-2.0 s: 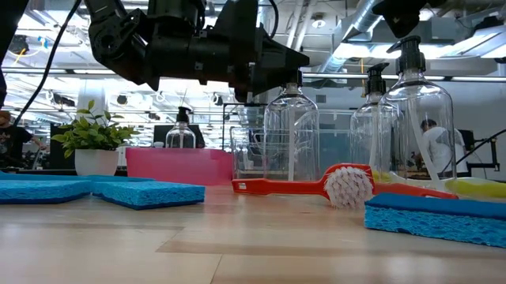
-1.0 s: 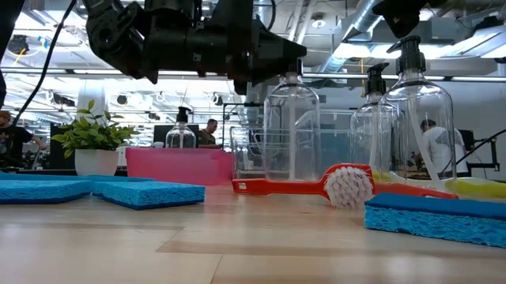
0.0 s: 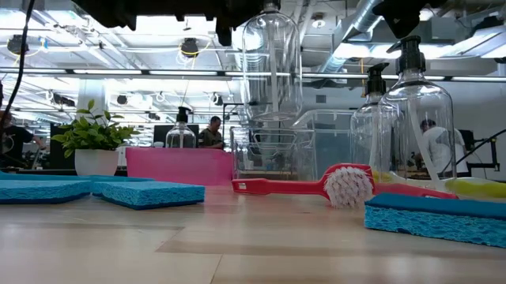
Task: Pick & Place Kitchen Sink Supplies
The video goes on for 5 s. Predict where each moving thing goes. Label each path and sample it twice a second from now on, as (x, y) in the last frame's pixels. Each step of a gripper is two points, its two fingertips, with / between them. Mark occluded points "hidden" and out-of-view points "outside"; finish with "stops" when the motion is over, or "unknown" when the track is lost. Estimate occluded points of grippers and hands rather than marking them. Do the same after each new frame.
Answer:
clear pump bottle: (271, 58) (265, 55) (217, 50) (207, 66) (201, 89) (203, 103) (207, 110) (210, 116) (213, 123) stops
left gripper: outside outside (230, 1)/(221, 4) (227, 13)/(216, 21) (215, 43)/(205, 49) (213, 60)/(204, 65) (216, 67)/(207, 73) (219, 75)/(209, 79) (221, 82)/(211, 86) stops

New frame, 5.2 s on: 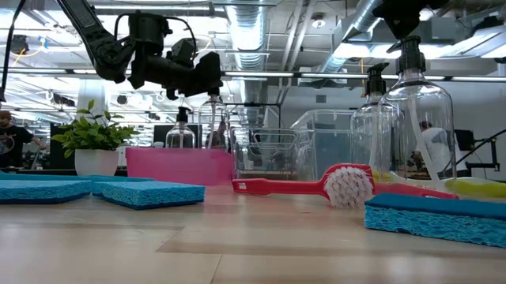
clear pump bottle: (213, 125) (217, 135) (216, 140) (216, 140) (214, 140) (217, 136) (217, 138) (217, 140) stops
left gripper: (222, 84)/(212, 88) (227, 95)/(216, 98) (226, 104)/(215, 106) (226, 104)/(215, 106) (224, 104)/(213, 106) (226, 99)/(215, 103) (227, 102)/(216, 104) (228, 103)/(217, 105) (228, 104)/(217, 106) stops

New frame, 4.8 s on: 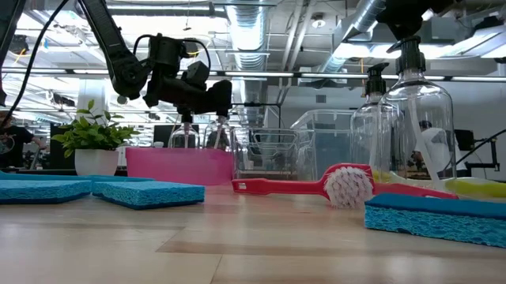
left gripper: (231, 106)/(219, 108) (231, 108)/(219, 110) (232, 109)/(217, 111) (233, 109)/(215, 112) (235, 110)/(213, 113) (232, 104)/(208, 105) (228, 91)/(204, 91) (232, 64)/(213, 67) (238, 23)/(221, 29) outside outside
right gripper: (376, 17)/(390, 21) (376, 17)/(390, 21) (376, 17)/(390, 21) (376, 17)/(390, 21) (376, 17)/(390, 21) (377, 18)/(390, 22) (377, 19)/(391, 23) (385, 17)/(396, 22) (396, 11)/(411, 24) (411, 18)/(429, 37) (427, 36)/(447, 55)

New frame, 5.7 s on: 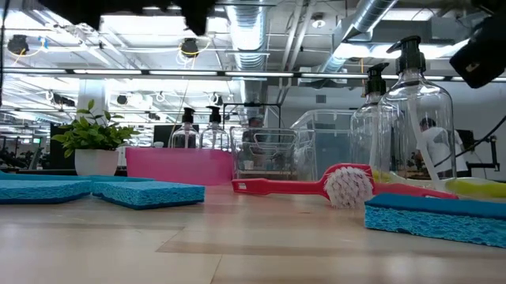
right gripper: (451, 61)/(471, 81) (443, 62)/(461, 80) (438, 63)/(452, 78) (438, 66)/(449, 81) (431, 69)/(442, 84) (420, 64)/(431, 78) (414, 62)/(424, 76) (408, 62)/(417, 74) (405, 60)/(413, 73) (401, 59)/(409, 72) (399, 55)/(401, 70)

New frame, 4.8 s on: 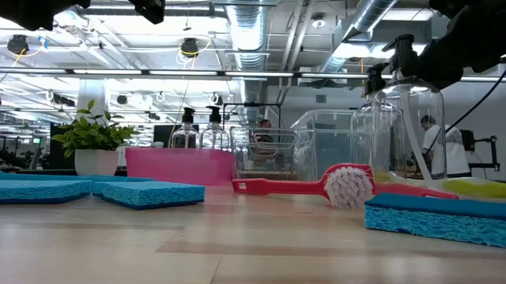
clear pump bottle: (408, 121) (412, 123) (413, 123) (413, 123) (411, 124) (411, 124) (408, 118) (386, 104) (341, 87) (295, 70) (245, 59)
right gripper: (399, 58)/(406, 72) (399, 52)/(392, 68) (400, 53)/(389, 71) (409, 60)/(409, 75) (409, 64)/(412, 78) (407, 63)/(409, 76) (405, 57)/(406, 68) (387, 45)/(387, 54) (345, 28)/(346, 36) (302, 10)/(305, 17) (249, 1)/(249, 8)

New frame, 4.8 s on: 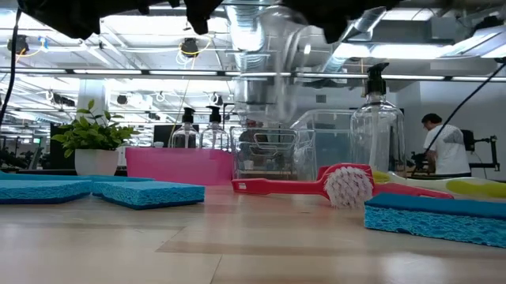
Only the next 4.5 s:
clear pump bottle: (267, 60) (225, 62) (212, 65) (211, 62) (210, 61) (211, 60) (211, 59) (207, 57) (197, 34) (187, 11)
right gripper: (277, 0)/(281, 6) (226, 3)/(224, 12) (213, 6)/(212, 16) (212, 4)/(210, 14) (211, 3)/(210, 13) (211, 3)/(210, 13) (213, 2)/(211, 14) (217, 0)/(216, 14) (257, 0)/(250, 14) (297, 0)/(284, 14)

